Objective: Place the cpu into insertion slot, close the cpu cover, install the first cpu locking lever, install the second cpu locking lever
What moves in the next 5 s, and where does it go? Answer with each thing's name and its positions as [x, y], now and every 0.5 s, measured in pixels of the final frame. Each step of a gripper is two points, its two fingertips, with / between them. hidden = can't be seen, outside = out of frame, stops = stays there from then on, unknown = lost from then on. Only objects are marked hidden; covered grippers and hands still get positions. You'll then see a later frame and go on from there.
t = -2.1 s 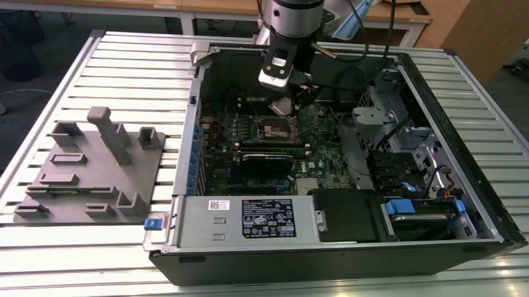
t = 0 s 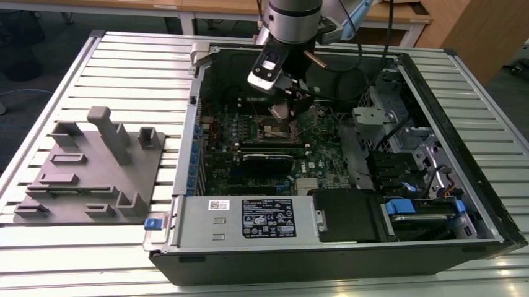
gripper: [291, 125]/[280, 111] [290, 127]/[281, 112] [289, 128]/[282, 114] [288, 130]/[283, 115] [287, 131]/[284, 116] stops

